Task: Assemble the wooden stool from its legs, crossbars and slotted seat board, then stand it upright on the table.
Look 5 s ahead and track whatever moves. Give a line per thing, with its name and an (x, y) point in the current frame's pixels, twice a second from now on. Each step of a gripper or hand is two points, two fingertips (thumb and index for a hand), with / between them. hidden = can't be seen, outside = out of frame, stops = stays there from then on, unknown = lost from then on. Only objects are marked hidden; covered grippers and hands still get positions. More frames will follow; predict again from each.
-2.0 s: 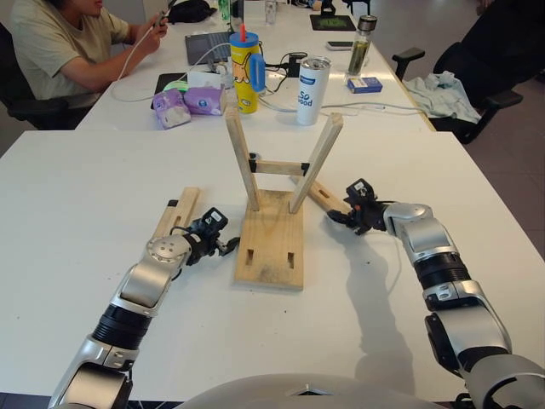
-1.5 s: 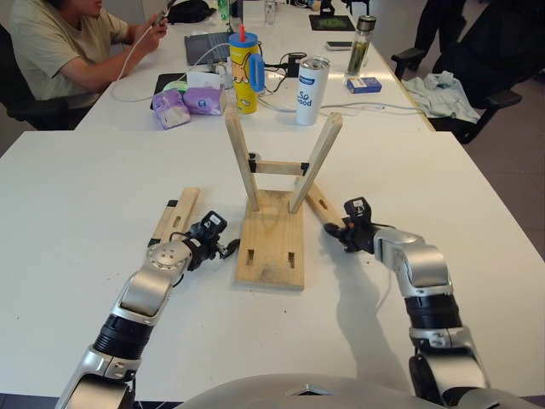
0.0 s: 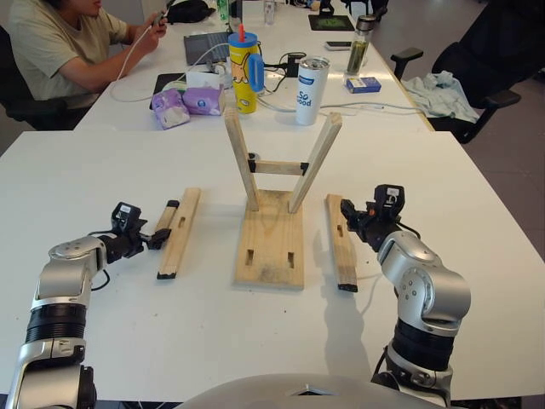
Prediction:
short wooden crossbar with black ends: (163, 223) (163, 223) (158, 162) (241, 102) (276, 103) (294, 121) (320, 168) (346, 216) (359, 216) (362, 210) (360, 216)
left gripper: (147, 221)/(171, 231) (155, 227)/(170, 232) (148, 170)/(164, 173) (223, 113)/(240, 124) (258, 112)/(273, 126) (277, 124)/(290, 140) (244, 101)/(267, 115) (210, 78)/(244, 90) (221, 86)/(254, 98) (228, 101)/(259, 113) (227, 104)/(258, 116)
right gripper: (343, 199)/(369, 202) (354, 193)/(380, 194) (370, 121)/(398, 125) (323, 87)/(342, 91) (313, 81)/(327, 82) (315, 79)/(327, 76) (335, 135)/(347, 130) (355, 190)/(366, 185) (376, 192)/(387, 189) (381, 187)/(392, 184) (378, 193)/(389, 191)

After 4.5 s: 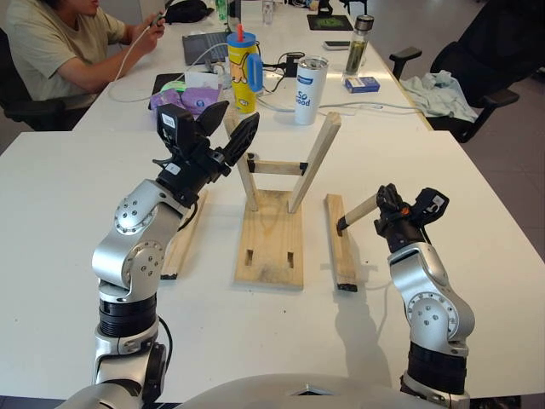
left gripper: (228, 101)/(259, 113) (227, 104)/(258, 116) (226, 104)/(256, 116) (223, 104)/(254, 116) (224, 104)/(254, 114) (223, 103)/(253, 112) (221, 103)/(251, 112) (219, 103)/(249, 112) (216, 103)/(248, 111) stops
right gripper: (381, 187)/(392, 184) (378, 193)/(389, 191) (372, 186)/(381, 182) (359, 191)/(369, 186) (361, 191)/(370, 187) (359, 189)/(369, 185) (357, 164)/(371, 161) (356, 139)/(374, 136) (346, 147)/(364, 144) (353, 127)/(372, 125) (356, 139)/(374, 137)

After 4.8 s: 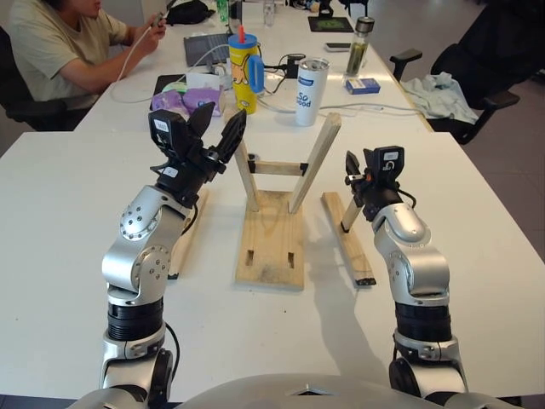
slotted wooden leg: (348, 239) (348, 239) (347, 238) (344, 236) (341, 234) (379, 102) (278, 95) (277, 132) (276, 169) (204, 166) (161, 154)
short wooden crossbar with black ends: (353, 210) (353, 210) (351, 210) (350, 210) (348, 210) (426, 74) (347, 66) (340, 95) (332, 124) (250, 130) (207, 124)
left gripper: (214, 102)/(245, 109) (212, 100)/(244, 107) (201, 108)/(234, 113) (201, 109)/(234, 115) (200, 111)/(233, 116) (225, 129)/(251, 137) (244, 112)/(260, 113) (246, 124)/(261, 125) (249, 136)/(263, 136) (177, 140)/(191, 140) (137, 131)/(150, 131)
right gripper: (348, 151)/(365, 149) (368, 122)/(387, 119) (375, 225)/(398, 221) (358, 238)/(379, 232) (341, 251)/(360, 244) (368, 129)/(393, 132) (298, 148)/(314, 142) (304, 179)/(316, 168) (309, 210)/(318, 194) (307, 234)/(301, 219) (285, 296)/(284, 260)

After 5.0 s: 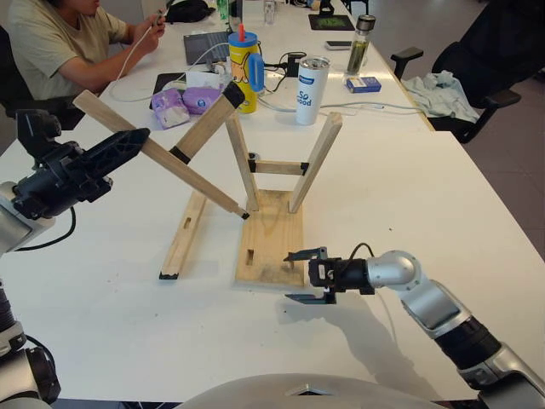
slotted wooden seat board with two legs: (274, 215) (277, 201) (278, 190) (279, 190) (279, 190) (279, 188) (278, 184) stops
slotted wooden leg: (161, 154) (198, 173) (229, 190) (236, 194) (242, 194) (245, 197) (244, 195) stops
short wooden crossbar with black ends: (207, 124) (241, 150) (270, 175) (277, 185) (285, 188) (288, 192) (287, 192) (284, 190) stops
left gripper: (137, 131)/(150, 131) (185, 149)/(196, 157) (225, 166)/(234, 181) (235, 172)/(243, 189) (244, 172)/(251, 190) (247, 177)/(253, 197) (234, 182)/(244, 207) (215, 133)/(239, 154) (199, 50)/(240, 58) (172, 37)/(220, 38) (148, 149)/(188, 152)
right gripper: (285, 296)/(284, 260) (288, 274)/(290, 242) (287, 257)/(294, 229) (281, 262)/(288, 237) (277, 266)/(285, 243) (275, 263)/(283, 239) (270, 256)/(280, 233) (264, 251)/(277, 228) (259, 248)/(274, 227) (255, 246)/(271, 226) (252, 249)/(269, 229)
hand on the left: (157, 14)/(164, 20) (157, 14)/(165, 20) (157, 14)/(165, 20) (157, 15)/(164, 20) (157, 16)/(164, 20) (157, 16)/(166, 20) (155, 16)/(164, 21) outside outside outside (154, 28)/(164, 33)
hand on the right: (160, 15)/(164, 24) (160, 15)/(165, 24) (160, 15)/(165, 24) (160, 16)/(164, 24) (160, 16)/(164, 24) (160, 16)/(166, 25) (159, 17)/(164, 25) outside outside outside (158, 29)/(164, 37)

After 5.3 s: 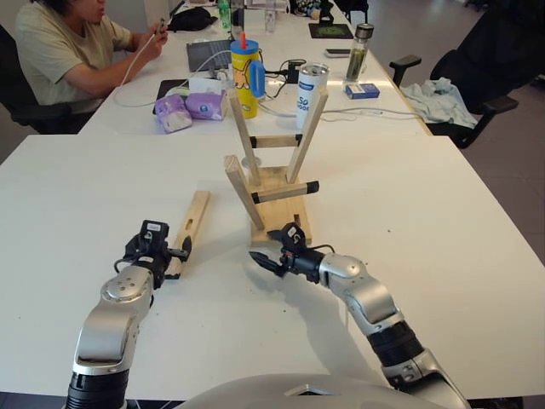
slotted wooden seat board with two legs: (278, 181) (278, 181) (271, 181) (267, 181) (266, 181) stops
slotted wooden leg: (244, 193) (244, 193) (228, 190) (215, 188) (213, 187) stops
slotted wooden leg: (187, 234) (187, 234) (157, 186) (190, 166) (276, 187) (343, 206) (335, 211) (328, 203) (320, 191) (307, 191) (298, 193)
short wooden crossbar with black ends: (285, 192) (285, 192) (271, 194) (260, 195) (257, 196) (254, 196) stops
left gripper: (152, 233)/(188, 236) (172, 244)/(198, 247) (147, 200)/(168, 200) (168, 183)/(190, 188) (236, 203)/(256, 219) (289, 220)/(308, 245) (287, 226)/(304, 249) (264, 223)/(281, 241) (259, 233)/(275, 252) stops
right gripper: (250, 252)/(267, 233) (285, 224)/(306, 209) (282, 250)/(299, 232) (297, 238)/(302, 223) (333, 204)/(321, 196) (360, 177)/(336, 175) (354, 178)/(339, 175) (335, 181)/(334, 174) (321, 179)/(325, 167) (302, 188)/(307, 170) (290, 193)/(294, 173)

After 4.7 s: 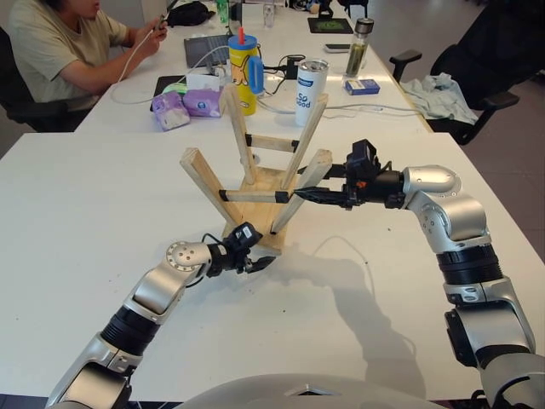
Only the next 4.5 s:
slotted wooden leg: (301, 192) (296, 193) (290, 195) (287, 195) (290, 191) (287, 189) (290, 186) (292, 186) (287, 187) (287, 187)
left gripper: (262, 236)/(276, 257) (262, 235)/(277, 256) (262, 234)/(277, 254) (263, 232)/(279, 251) (265, 228)/(281, 246) (262, 225)/(278, 243) (255, 206)/(278, 224) (138, 168)/(175, 175) (153, 164)/(187, 175) (144, 224)/(179, 228)
right gripper: (294, 192)/(298, 171) (287, 194)/(292, 173) (280, 196)/(285, 176) (274, 201)/(281, 179) (297, 140)/(308, 119) (271, 96)/(290, 80) (311, 92)/(331, 85) (359, 142)/(368, 141) (306, 179)/(313, 176) (307, 155)/(315, 153)
hand on the left: (158, 20)/(167, 24) (157, 25)/(166, 29) (156, 30)/(164, 35) (157, 33)/(165, 38) (158, 29)/(167, 33) (154, 31)/(163, 35) (155, 19)/(164, 24) stops
hand on the right: (161, 20)/(167, 28) (160, 26)/(166, 34) (159, 31)/(164, 39) (160, 34)/(165, 42) (162, 29)/(167, 37) (157, 32)/(163, 39) (159, 20)/(164, 28) stops

